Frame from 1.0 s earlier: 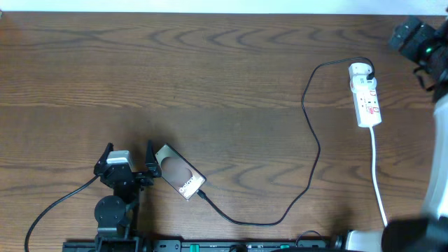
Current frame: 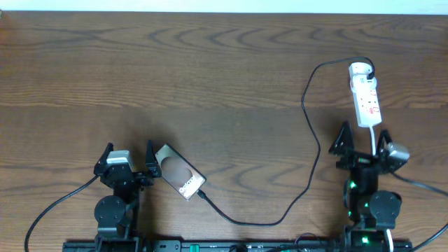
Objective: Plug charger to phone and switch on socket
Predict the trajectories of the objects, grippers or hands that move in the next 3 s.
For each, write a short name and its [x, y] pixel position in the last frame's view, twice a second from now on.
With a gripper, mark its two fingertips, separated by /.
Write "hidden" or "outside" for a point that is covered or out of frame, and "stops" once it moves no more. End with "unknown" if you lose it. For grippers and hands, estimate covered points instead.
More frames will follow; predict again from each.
robot's right gripper: [347, 123]/[381, 131] [341, 139]/[375, 148] stops

